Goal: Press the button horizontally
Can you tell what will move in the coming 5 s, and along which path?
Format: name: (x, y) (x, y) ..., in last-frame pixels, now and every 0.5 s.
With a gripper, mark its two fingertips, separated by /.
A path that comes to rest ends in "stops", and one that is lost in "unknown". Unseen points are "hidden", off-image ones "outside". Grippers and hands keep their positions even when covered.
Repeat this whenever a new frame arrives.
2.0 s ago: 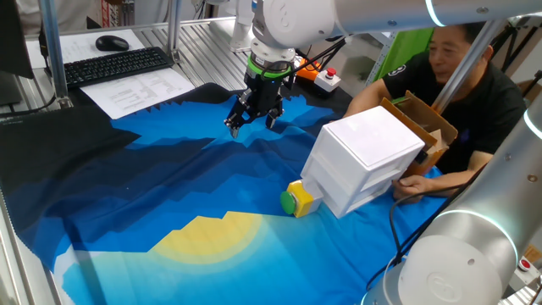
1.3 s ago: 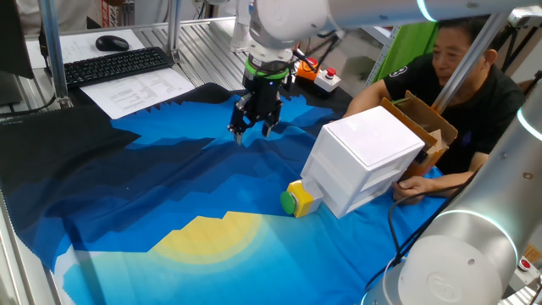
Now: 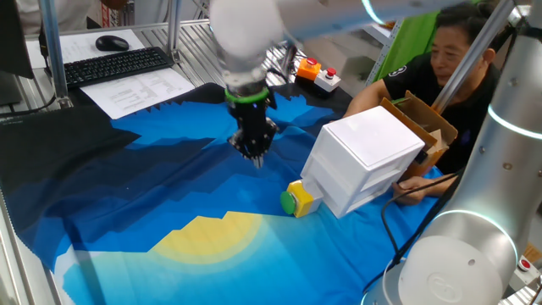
gripper: (260, 169)/(260, 169) (268, 181)/(268, 181) (271, 186)/(271, 186) (272, 192)/(272, 192) stops

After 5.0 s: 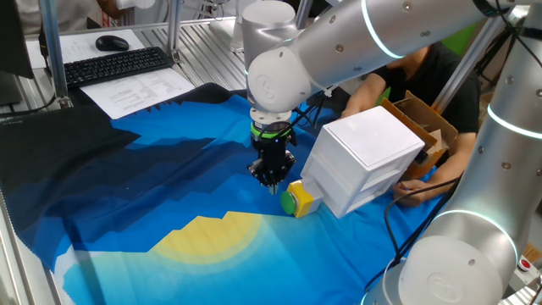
green push button in yellow and grey housing: (302, 197) (302, 197) (302, 197) (302, 197) (302, 197) (302, 197) (309, 197) (315, 195) (318, 196) stops
gripper: (272, 192)/(272, 192) (272, 192)/(272, 192) (272, 192)/(272, 192) (272, 192)/(272, 192) (272, 199)/(272, 199) (275, 205)/(275, 205) (287, 201)/(287, 201) (294, 200)/(294, 200) (299, 201)/(299, 201) (299, 206)/(299, 206) (300, 206)/(300, 206)

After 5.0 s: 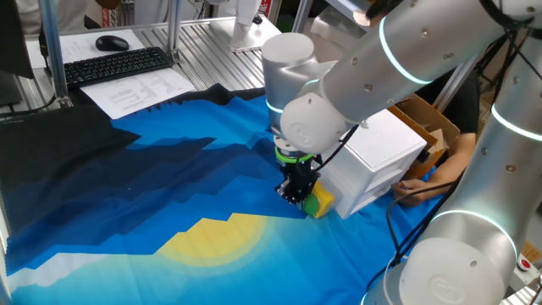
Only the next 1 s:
green push button in yellow and grey housing: (320, 199) (326, 208) (326, 211)

